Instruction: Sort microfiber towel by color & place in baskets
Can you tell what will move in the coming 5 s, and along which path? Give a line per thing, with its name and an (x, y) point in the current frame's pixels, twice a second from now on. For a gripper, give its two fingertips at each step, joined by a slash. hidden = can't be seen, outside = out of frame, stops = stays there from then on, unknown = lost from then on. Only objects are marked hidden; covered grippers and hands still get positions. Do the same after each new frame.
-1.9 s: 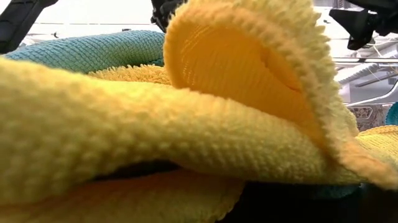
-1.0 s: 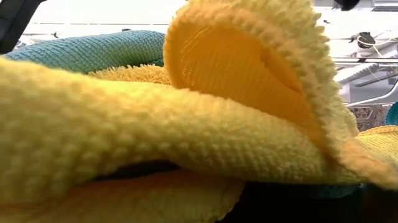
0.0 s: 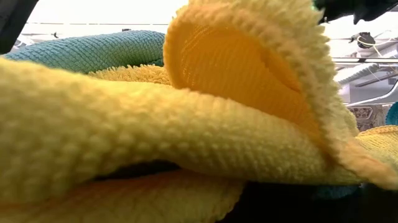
yellow microfiber towel: hidden hidden hidden hidden hidden (345, 17) (369, 39) (378, 57) (375, 92) (374, 101) (375, 108)
robot's left gripper: outside outside outside (204, 9)/(204, 9) (196, 16)/(197, 15) (195, 17)/(198, 14) (187, 21)/(189, 18) (188, 21)/(189, 18) (189, 22)/(191, 19) (191, 27)/(193, 24) (191, 27)/(193, 24)
robot's right gripper: (246, 29)/(254, 34) (225, 42)/(233, 47) (216, 50)/(218, 51) (240, 17)/(240, 17) outside outside outside (365, 45)/(365, 45) (369, 83)/(369, 83) (362, 98)/(362, 98) (364, 131)/(364, 131)

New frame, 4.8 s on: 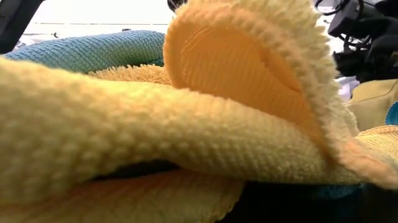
yellow microfiber towel: (375, 110) (374, 105) (374, 101) (374, 105) stops
robot's left gripper: (191, 28)/(193, 25) (191, 27)/(193, 24) (191, 27)/(193, 24) (191, 27)/(193, 24) (186, 52)/(187, 50) (184, 80)/(186, 79) (171, 117)/(173, 117) (173, 140)/(174, 142) (169, 144)/(169, 144) (174, 119)/(174, 119) (181, 60)/(181, 60)
robot's right gripper: (367, 122)/(367, 122) (377, 151)/(376, 151) (368, 112)/(363, 118) (376, 66)/(369, 74) (354, 30)/(347, 43) (354, 17)/(345, 33) (355, 7)/(345, 25) (345, 4)/(336, 22) outside/(328, 18) (310, 17)/(307, 28) outside/(277, 2)

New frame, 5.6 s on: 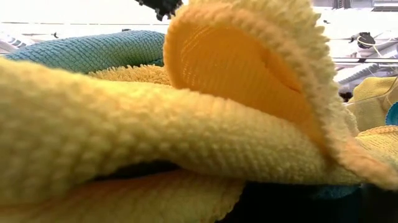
yellow microfiber towel: (374, 107) (374, 107) (374, 107) (374, 107) (374, 107) (374, 107) (374, 107) (375, 109) (375, 116) (375, 123) (374, 126)
yellow microfiber towel: hidden hidden (177, 22) (177, 19) (175, 17) (177, 15) hidden hidden hidden (383, 88) (379, 107)
robot's left gripper: (198, 16)/(198, 16) outside outside outside outside outside outside (164, 11)/(161, 4) (155, 28)/(150, 20) (152, 38)/(146, 31) (152, 37)/(146, 29)
robot's right gripper: outside/(249, 1) outside (211, 0)/(223, 9) outside outside outside outside (322, 13)/(322, 14) (377, 47)/(377, 48) (393, 104)/(392, 104) (392, 125)/(391, 126)

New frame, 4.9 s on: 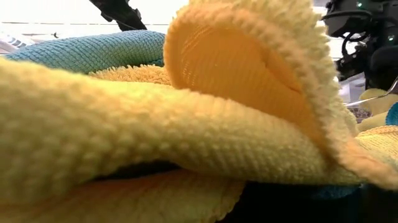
yellow microfiber towel: (380, 104) (376, 116) (375, 117) (374, 110) stops
robot's left gripper: (152, 37)/(146, 29) (152, 38)/(146, 29) (151, 38)/(146, 29) (151, 38)/(146, 29) (151, 37)/(145, 27) (141, 21)/(128, 4) (122, 22)/outside (147, 19)/outside (174, 7)/outside (209, 32)/(181, 8) (225, 60)/(212, 50)
robot's right gripper: (393, 123)/(393, 123) outside outside (388, 94)/(384, 99) (367, 56)/(362, 69) (360, 22)/(348, 44) (365, 10)/(349, 34) outside/(344, 25) (357, 4)/(339, 29) (352, 5)/(335, 30) (359, 2)/(338, 29)

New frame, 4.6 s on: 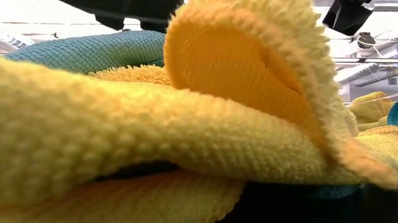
teal microfiber towel: (96, 55) (99, 59) (102, 40) (131, 22) (114, 23) (84, 28) (59, 32) (35, 46) (16, 60) (5, 65) hidden
robot's left gripper: (212, 39)/(182, 14) (226, 53)/(217, 47) (215, 9)/(214, 9) outside outside outside outside (63, 41)/(62, 41) (61, 75)/(60, 75) (72, 105)/(72, 105) (72, 115)/(72, 115)
robot's right gripper: (353, 2)/(335, 28) outside/(340, 28) outside/(345, 25) outside/(345, 20) outside/(344, 19) outside/(342, 19) outside/(339, 18) outside/(338, 17) outside/(338, 17) outside/(338, 16) outside/(337, 14)

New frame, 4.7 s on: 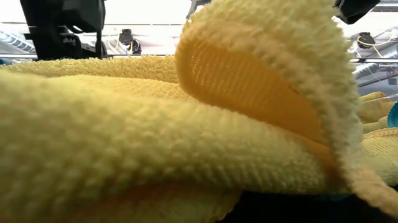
robot's left gripper: (71, 109)/(71, 110) (73, 116)/(72, 116) (71, 117)/(63, 119) (93, 81)/(86, 78) (125, 44)/(116, 32) (132, 8)/outside (133, 17)/outside (152, 29)/outside (161, 46)/(140, 17) (171, 35)/(152, 2) (175, 29)/outside
robot's right gripper: outside/(338, 16) outside/(337, 14) outside/(337, 14) outside/(333, 5) outside outside outside outside outside/(227, 24) outside/(230, 18) outside/(234, 16)

